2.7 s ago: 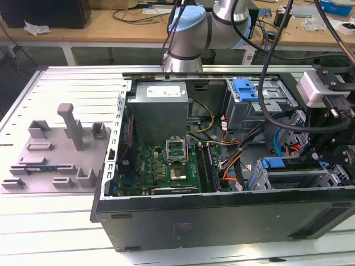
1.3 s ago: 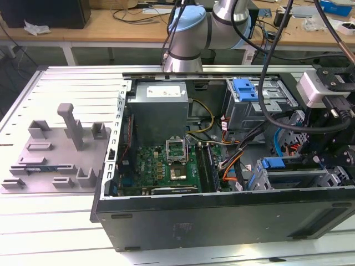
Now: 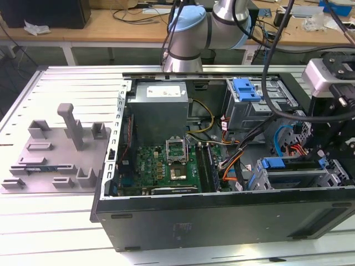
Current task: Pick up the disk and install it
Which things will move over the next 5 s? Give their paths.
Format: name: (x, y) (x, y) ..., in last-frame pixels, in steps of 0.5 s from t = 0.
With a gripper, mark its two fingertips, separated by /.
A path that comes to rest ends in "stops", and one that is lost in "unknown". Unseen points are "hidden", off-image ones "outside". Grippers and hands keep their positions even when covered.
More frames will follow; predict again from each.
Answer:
gripper: (309, 148)/(314, 158) (311, 145)/(316, 156) (311, 141)/(316, 151) (306, 131)/(311, 141) (301, 124)/(306, 133) (301, 123)/(305, 131) (301, 123)/(305, 131) (301, 123)/(305, 131) (301, 123)/(305, 132) (301, 124)/(306, 132) (305, 124)/(311, 132)

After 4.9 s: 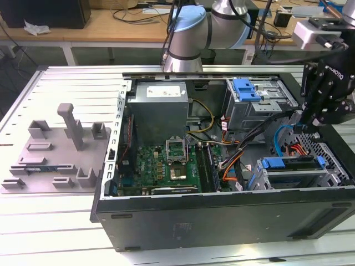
gripper: (304, 123)/(310, 131) (309, 127)/(316, 135) (308, 122)/(314, 129) (306, 119)/(313, 125) (307, 119)/(314, 125) (307, 120)/(314, 125) (304, 120)/(311, 126) (299, 121)/(305, 127) stops

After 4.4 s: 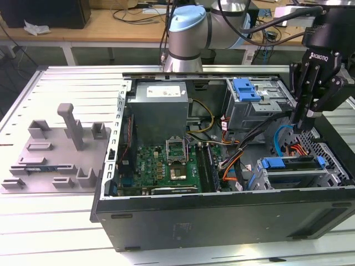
gripper: (298, 123)/(305, 129) (298, 124)/(305, 129) (297, 124)/(303, 130) (296, 125)/(303, 130) (297, 127)/(304, 132) (296, 130)/(303, 135) (296, 130)/(303, 135) stops

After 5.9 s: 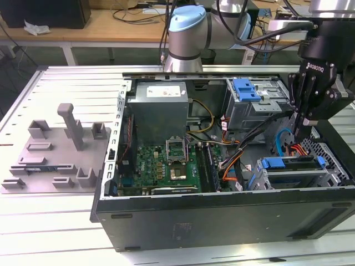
gripper: (299, 134)/(301, 136) (300, 135)/(302, 137) (299, 135)/(301, 137) (299, 137)/(301, 139) (300, 140)/(302, 142) (301, 142)/(303, 145) (301, 143)/(303, 146) (301, 144)/(303, 147) (301, 145)/(302, 148) stops

